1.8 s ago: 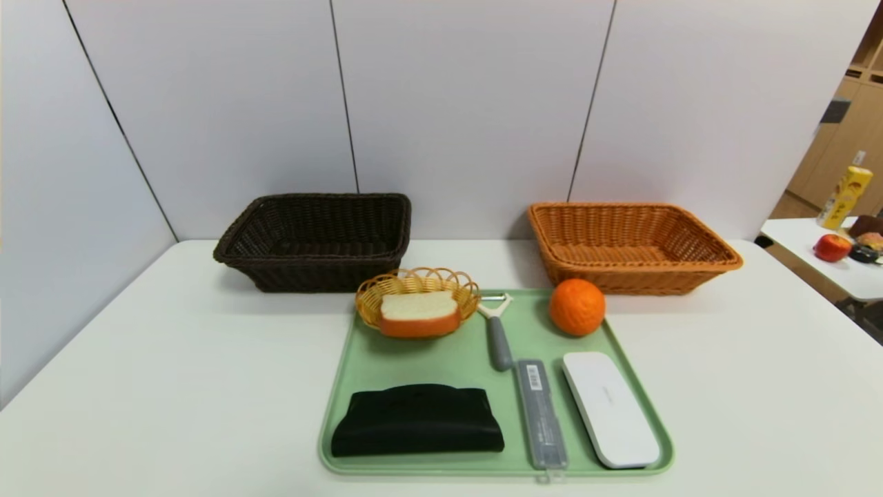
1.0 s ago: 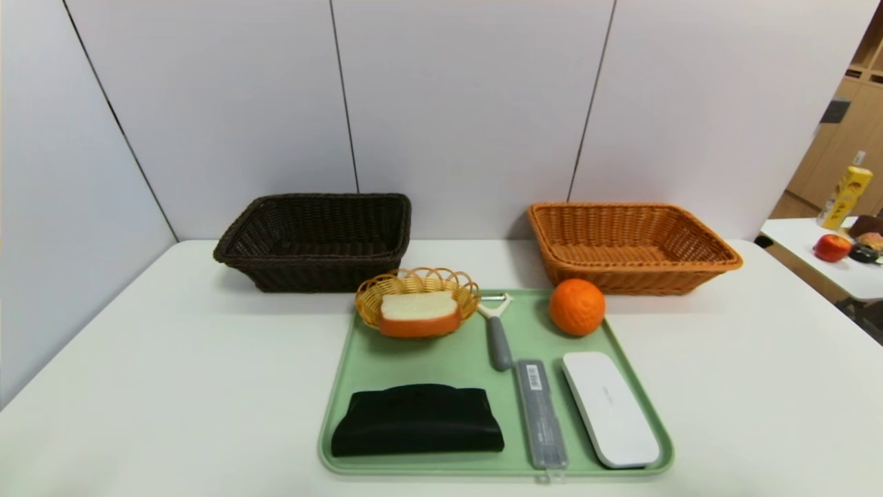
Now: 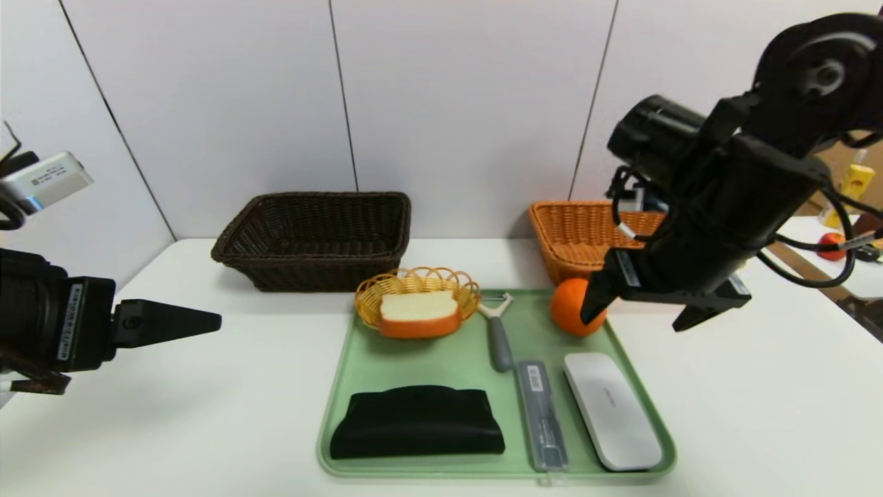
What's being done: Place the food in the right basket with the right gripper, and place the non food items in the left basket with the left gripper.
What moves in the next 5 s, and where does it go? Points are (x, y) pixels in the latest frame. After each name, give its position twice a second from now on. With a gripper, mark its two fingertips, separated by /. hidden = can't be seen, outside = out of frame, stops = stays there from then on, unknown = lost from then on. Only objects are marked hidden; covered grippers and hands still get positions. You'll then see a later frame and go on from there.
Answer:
white rectangular case: (610, 409) (610, 409) (610, 409) (610, 409) (610, 409) (610, 409) (612, 409) (615, 407) (600, 367) (510, 240) (420, 147)
robot's left gripper: (133, 323)/(209, 321) (156, 330)/(229, 329) (156, 332)/(229, 331) (157, 332)/(230, 331) (159, 332)/(232, 332) (163, 333)/(235, 333) (170, 334)/(240, 334) (173, 336)/(243, 335) (179, 327)/(249, 326) (183, 323)/(252, 322) (186, 317)/(254, 315)
robot's right gripper: (594, 318)/(676, 320) (576, 371)/(661, 368) (582, 401)/(669, 397) (571, 402)/(653, 399) (575, 402)/(655, 399) (572, 405)/(652, 402) (583, 409)/(635, 407) (587, 409)/(632, 407) (587, 381)/(634, 382) (491, 218)/(531, 230) (386, 119)/(420, 134)

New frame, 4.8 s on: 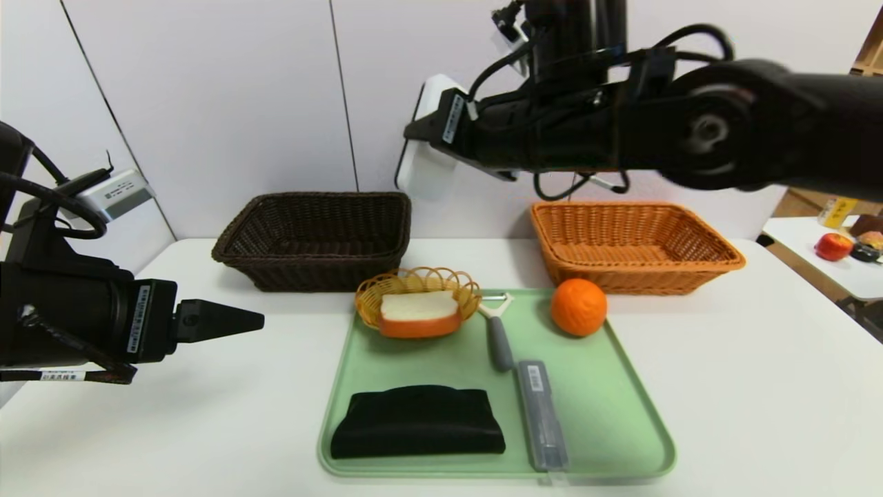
white rectangular case: (430, 135) (404, 164) (377, 192) (378, 199) (364, 226) (335, 250) stops
robot's left gripper: (184, 322)/(253, 321) (190, 320)/(259, 319) (192, 330)/(261, 330) (196, 330)/(265, 334) (195, 328)/(264, 332) (197, 313)/(266, 315) (207, 300)/(275, 287) (212, 307)/(280, 294) (212, 309)/(280, 296) (213, 313)/(281, 302) (216, 315)/(284, 303)
robot's right gripper: (418, 137)/(454, 153) (358, 143)/(389, 153) (361, 188)/(389, 194) (365, 196)/(392, 201) (360, 198)/(394, 204) (358, 182)/(402, 191) (386, 109)/(439, 148) (446, 141)/(475, 224) (456, 229)/(481, 313) (429, 268)/(450, 354) (424, 283)/(443, 364)

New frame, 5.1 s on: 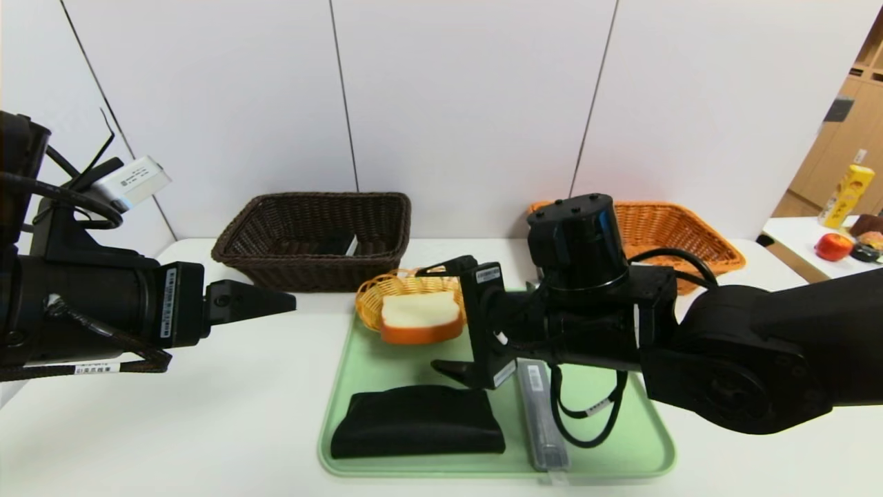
slice of bread: (421, 318) (420, 318) (420, 318) (421, 309) (432, 267) (521, 156) (600, 174) (643, 202) (634, 228) (633, 249) (633, 255)
robot's left gripper: (217, 315)/(285, 304) (221, 317)/(288, 305) (226, 314)/(294, 302) (223, 313)/(291, 301) (225, 308)/(292, 295) (230, 309)/(297, 297) (244, 300)/(310, 288) stops
robot's right gripper: (424, 279)/(440, 360) (419, 280)/(432, 356) (423, 300)/(429, 337) (430, 309)/(431, 314) (439, 272)/(439, 277) (546, 153)/(546, 160) (680, 147)/(679, 152) (663, 195)/(663, 200) (648, 212)/(648, 217) (645, 199)/(645, 237) (646, 135)/(660, 210)

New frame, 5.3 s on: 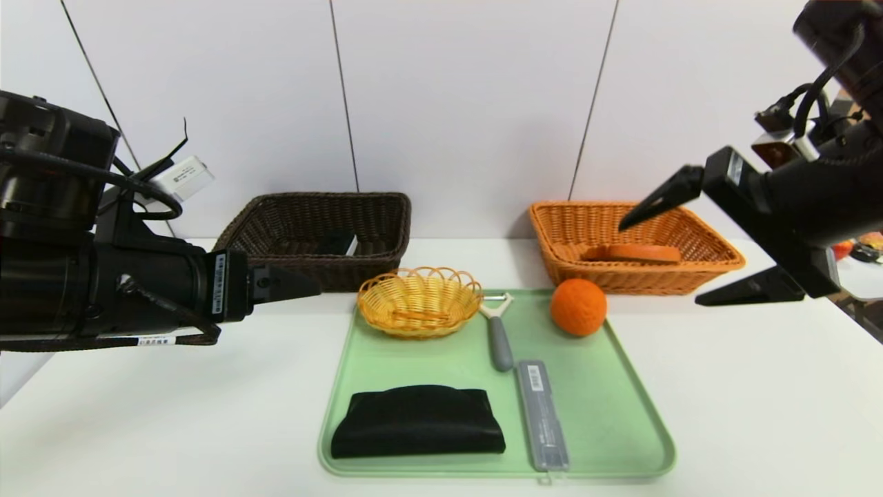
orange fruit: (578, 306) (578, 306) (578, 306) (578, 306) (577, 306) (577, 306) (572, 288) (560, 243) (566, 186) (577, 198) (572, 222)
robot's right gripper: (635, 214)/(698, 283) (617, 303)/(701, 320) (563, 294)/(636, 301) (549, 299)/(616, 306) (547, 303)/(611, 309) (553, 306)/(601, 310) (554, 305)/(598, 309) (530, 266)/(575, 280) (548, 169)/(589, 183) (562, 194)/(598, 203) (566, 211)/(603, 217)

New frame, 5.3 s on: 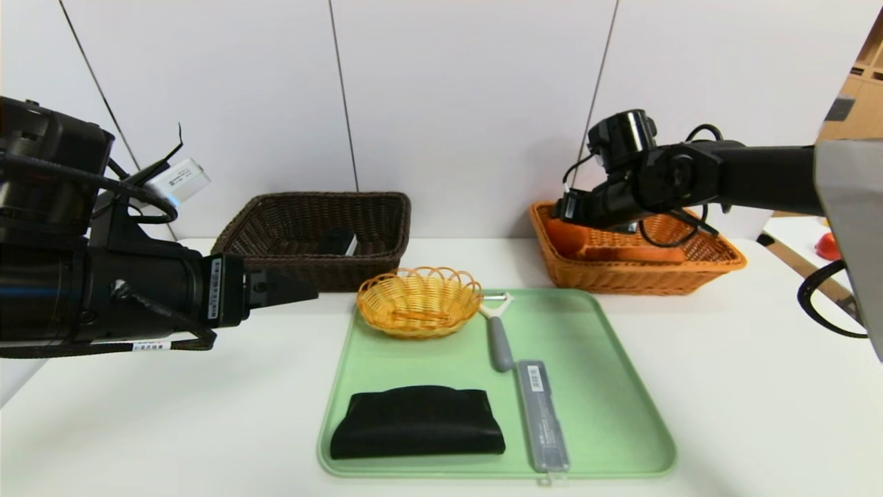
slim grey translucent case: (541, 417) (541, 417) (541, 417) (541, 417) (541, 417) (541, 417) (541, 417) (541, 417) (546, 418) (554, 418) (555, 384)
robot's left gripper: (243, 304)/(308, 293) (241, 301)/(306, 289) (239, 301)/(304, 290) (244, 307)/(310, 299) (238, 311)/(304, 303) stops
robot's right gripper: (561, 215)/(604, 223) (559, 184)/(611, 195) (560, 244)/(637, 257) (557, 297)/(647, 317) (519, 361)/(608, 371) (532, 394)/(620, 398) (530, 409)/(616, 410) (522, 409)/(605, 408) (525, 410)/(590, 409) (545, 415)/(568, 414) (546, 400)/(570, 400)

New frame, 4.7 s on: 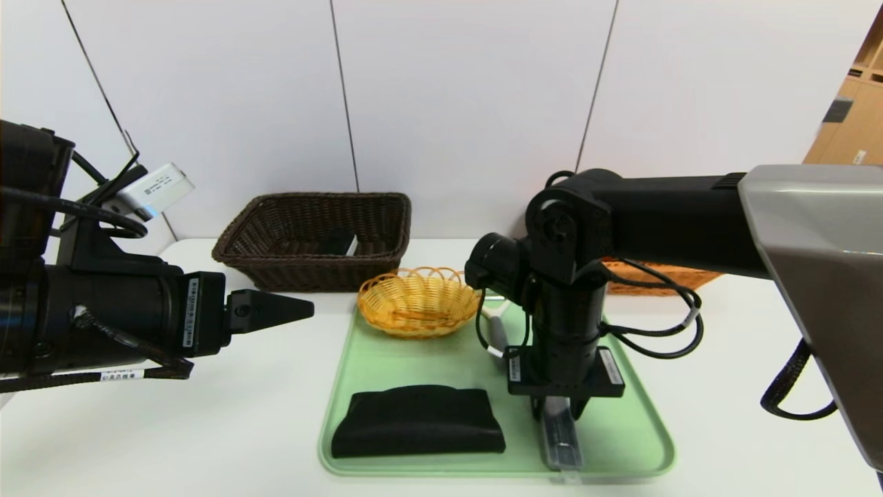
slim grey translucent case: (556, 418) (553, 354) (496, 287) (434, 220) (386, 182) (373, 222) (379, 237) (373, 249) stops
robot's left gripper: (237, 316)/(303, 310) (237, 315)/(304, 309) (237, 314)/(303, 307) (237, 319)/(305, 312) (238, 328)/(306, 322) (242, 326)/(310, 320) (249, 309)/(316, 303) (262, 287)/(328, 281) (236, 292)/(310, 302) (290, 326)/(331, 391) (334, 337)/(359, 423)
robot's right gripper: (545, 414)/(568, 414) (546, 365)/(571, 367) (466, 179)/(485, 185) (401, 124)/(419, 128) (379, 176)/(395, 177) (366, 187)/(402, 189) (367, 147)/(416, 162) (424, 99)/(481, 137) (486, 139)/(553, 160) (550, 99)/(616, 126) (620, 82)/(686, 115)

